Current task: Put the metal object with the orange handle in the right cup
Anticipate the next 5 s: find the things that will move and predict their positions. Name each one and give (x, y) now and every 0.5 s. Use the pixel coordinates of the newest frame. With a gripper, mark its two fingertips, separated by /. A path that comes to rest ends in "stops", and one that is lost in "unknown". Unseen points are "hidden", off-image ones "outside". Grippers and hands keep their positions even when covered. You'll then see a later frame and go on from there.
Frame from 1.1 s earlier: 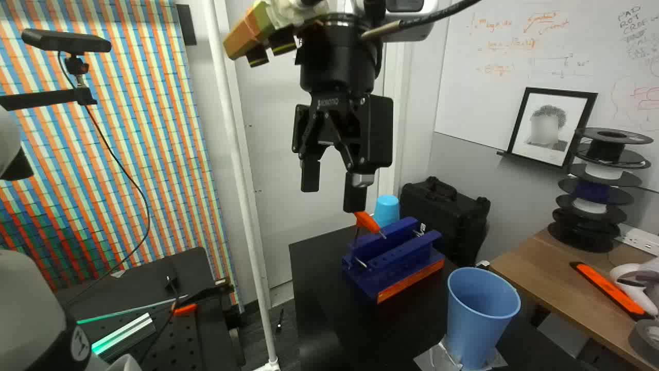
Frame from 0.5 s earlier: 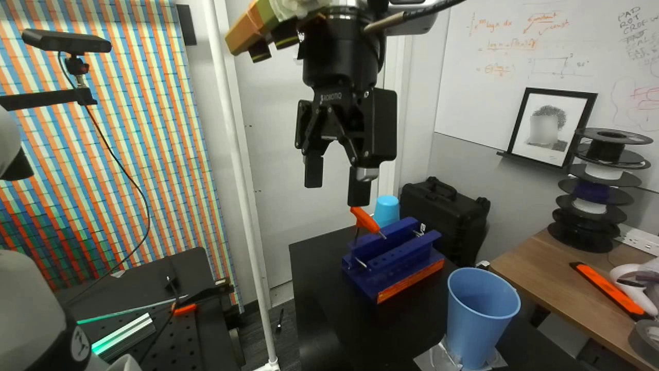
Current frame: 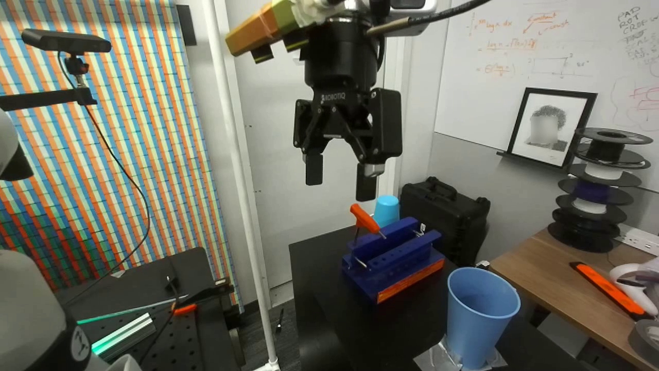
gripper: (367, 200)/(317, 186) (395, 172)/(341, 171) (402, 181)/(353, 184) (370, 185)/(328, 189) (337, 195)/(300, 203) (349, 211)/(316, 226) (361, 205)/(329, 220) (373, 192)/(342, 207) (366, 205)/(333, 219) (364, 229)/(347, 235) (368, 229)/(360, 233)

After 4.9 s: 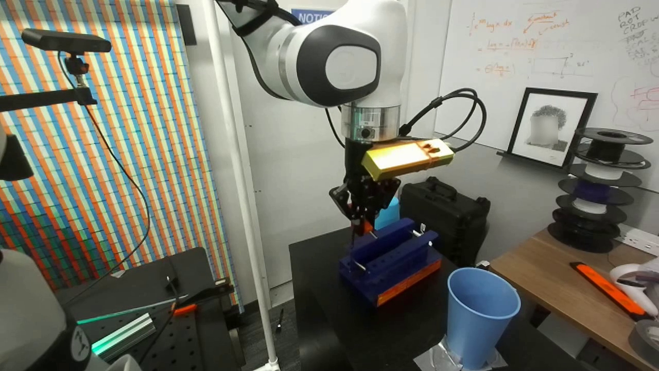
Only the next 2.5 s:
orange-handled hex key: (361, 230) (375, 200) (408, 187) (443, 178) (484, 225) (477, 270)
blue and orange tool rack: (391, 262) (406, 256) stops
gripper: (368, 231)/(359, 234) (382, 196)/(373, 199) (387, 152)/(376, 156) (452, 172)/(438, 177) (494, 228)/(477, 232) (496, 254)/(479, 255)

